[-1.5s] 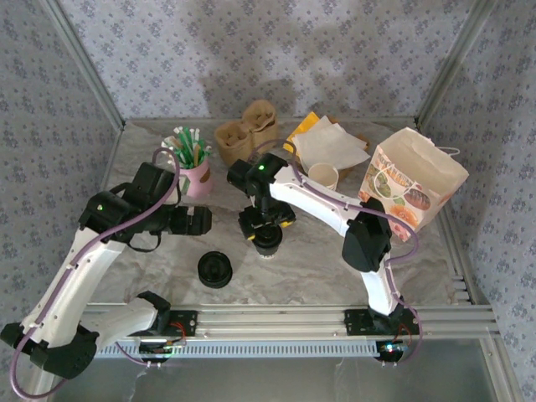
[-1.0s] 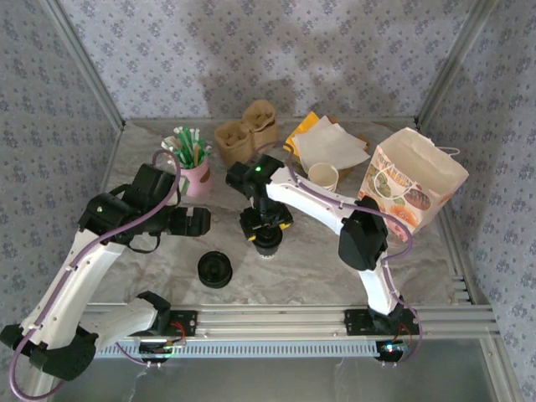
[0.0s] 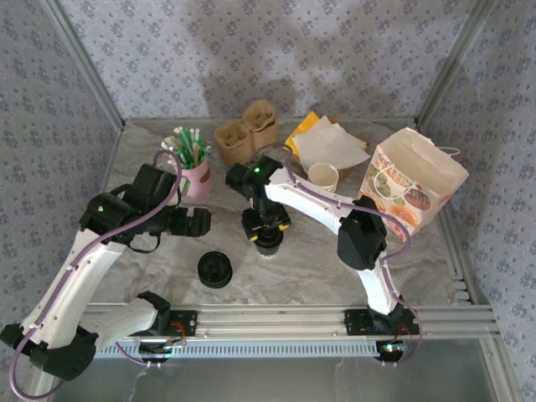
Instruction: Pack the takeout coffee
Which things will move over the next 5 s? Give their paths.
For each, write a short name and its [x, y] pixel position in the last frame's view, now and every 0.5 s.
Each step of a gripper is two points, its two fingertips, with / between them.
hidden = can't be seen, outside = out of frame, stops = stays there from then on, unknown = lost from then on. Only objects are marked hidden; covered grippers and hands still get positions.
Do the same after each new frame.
black lidded coffee cup: [268, 241] [276, 249] [284, 257] [292, 265] [305, 276] stops
robot's left gripper: [169, 219]/[203, 222] [169, 219]/[203, 222] [169, 219]/[203, 221] [169, 218]/[204, 221] [172, 212]/[206, 215] [173, 209]/[208, 212] [171, 203]/[206, 205] [186, 197]/[220, 201] [204, 184]/[236, 189] [215, 181]/[245, 184] [216, 182]/[248, 187]
robot's right gripper: [258, 236]/[280, 229] [258, 236]/[280, 228] [265, 234]/[288, 227] [281, 261]/[304, 252] [293, 273]/[317, 265] [293, 276]/[321, 266] [291, 252]/[322, 244] [343, 160]/[372, 168] [359, 131]/[385, 140] [371, 143]/[392, 151] [376, 153]/[387, 157]

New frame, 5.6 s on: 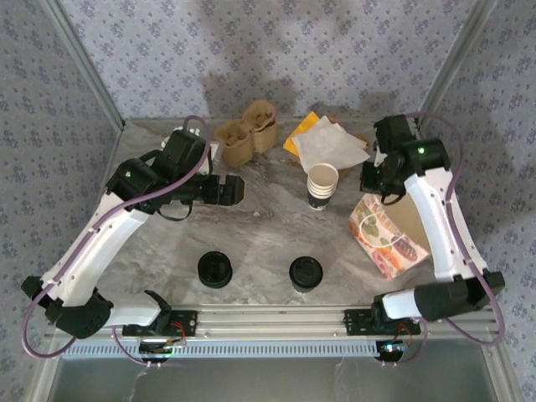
printed paper bag: [396, 230] [372, 241] [334, 221] [309, 207] stops
robot's left gripper: [204, 187]/[237, 190] [196, 188]/[229, 189] [188, 189]/[222, 189] [163, 189]/[200, 188] [171, 175]/[207, 173] [217, 135]/[251, 132] [236, 118]/[260, 116] [251, 119]/[271, 121] [256, 120]/[274, 122] [259, 121]/[273, 123] [262, 121]/[271, 122]
robot's right gripper: [370, 188]/[372, 188] [336, 209]/[338, 209] [298, 207]/[300, 206] [265, 206]/[269, 203] [265, 185]/[277, 177] [317, 124]/[329, 127] [334, 130]/[341, 136] [331, 127]/[338, 134] [328, 128]/[335, 136] stops

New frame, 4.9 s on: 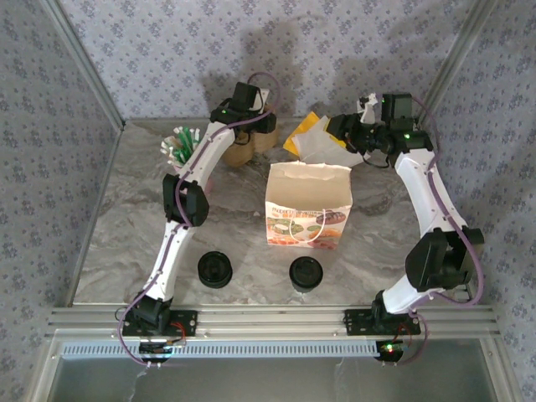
printed paper bag: [307, 204] [307, 204] [307, 204] [307, 204] [307, 204] [304, 204] [299, 204] [299, 204] [296, 204] stops
robot's left gripper: [261, 122]/[271, 123] [261, 120]/[269, 121] [261, 101]/[268, 102] [246, 107]/[262, 106] [229, 108]/[249, 102] [211, 103]/[235, 97] [210, 114]/[234, 109] [210, 115]/[234, 111] [209, 116]/[234, 112] [209, 117]/[233, 114] [203, 116]/[229, 112]
robot's right gripper: [325, 129]/[332, 136] [324, 129]/[331, 136] [323, 131]/[330, 138] [321, 125]/[328, 132] [298, 101]/[304, 107] [284, 104]/[289, 110] [265, 107]/[270, 112] [269, 109]/[275, 113] [261, 108]/[266, 113] stops

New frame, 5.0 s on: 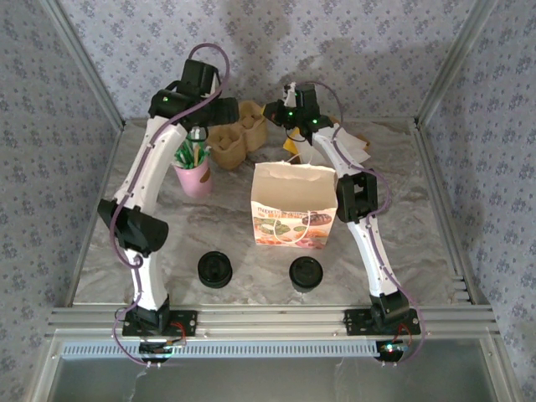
brown pulp cup carrier: [236, 128] [237, 109] [239, 90] [255, 84] [280, 99] [299, 119] [306, 122] [310, 120] [313, 118] stops
robot's left gripper: [203, 116]/[229, 112] [199, 124]/[225, 120] [197, 120]/[224, 116] [190, 116]/[219, 108] [196, 144]/[217, 133] [237, 163]/[256, 154] [255, 147]/[271, 141] [267, 138]/[278, 134] [270, 133]/[280, 129] [264, 130]/[276, 124] [268, 129]/[278, 123]
robot's right gripper: [263, 112]/[263, 112] [264, 102]/[264, 102] [269, 75]/[270, 75] [291, 54]/[291, 54] [326, 70]/[326, 70] [346, 118]/[346, 118] [352, 122]/[352, 122] [357, 120]/[357, 120] stops

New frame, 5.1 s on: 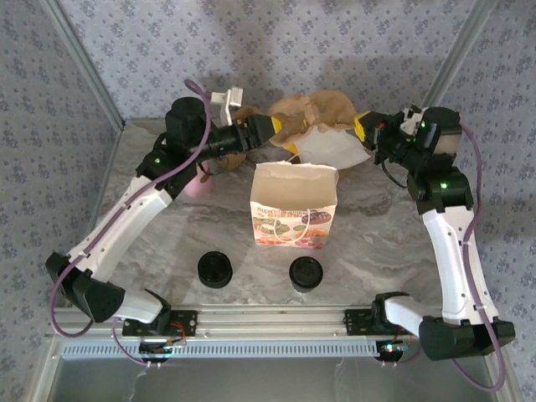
brown pulp cup carrier: [312, 116] [311, 115] [311, 115] [310, 114] [296, 117] [287, 123] [285, 134] [283, 142] [283, 140] stops
robot's left gripper: [269, 130]/[279, 124] [269, 130]/[276, 126] [265, 128]/[270, 125] [265, 124]/[268, 122] [266, 122]/[266, 122] [257, 123]/[257, 123] [252, 138]/[252, 138] [254, 143]/[254, 143] [254, 139]/[254, 139] stops
robot's right gripper: [356, 119]/[356, 119] [357, 118]/[357, 119] [358, 119]/[358, 119] [357, 120]/[357, 120] [358, 121]/[358, 127] [355, 109]/[362, 119] [295, 143]/[313, 144] [288, 147]/[307, 148] [284, 141]/[302, 143] [281, 137]/[298, 139] [278, 139]/[293, 141]

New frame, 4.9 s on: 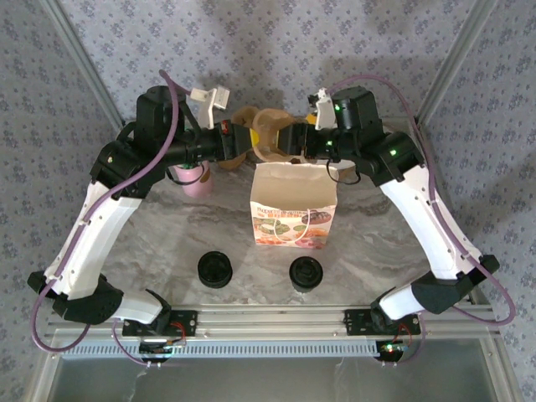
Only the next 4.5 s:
printed paper bag: [293, 204] [293, 204] [293, 204] [293, 204] [293, 204] [293, 204] [297, 205] [294, 204] [288, 203] [282, 201]
brown pulp cup carrier: [282, 136] [282, 136] [284, 137] [293, 147] [303, 156] [303, 161] [302, 164] [300, 161] [299, 156] [296, 155]
robot's left gripper: [255, 138]/[255, 138] [256, 138]/[256, 138] [252, 138]/[259, 136] [224, 131]/[236, 128] [239, 178]/[252, 174] [251, 185]/[260, 184] [258, 186]/[259, 186] [257, 188]/[257, 188] [244, 185]/[244, 185] [237, 189]/[246, 186]
robot's right gripper: [278, 139]/[294, 141] [281, 137]/[292, 139] [286, 138]/[294, 138] [298, 147]/[306, 148] [313, 160]/[321, 161] [312, 163]/[320, 165] [310, 168]/[318, 170] [310, 166]/[318, 167] [307, 159]/[315, 160] [305, 158]/[313, 160]

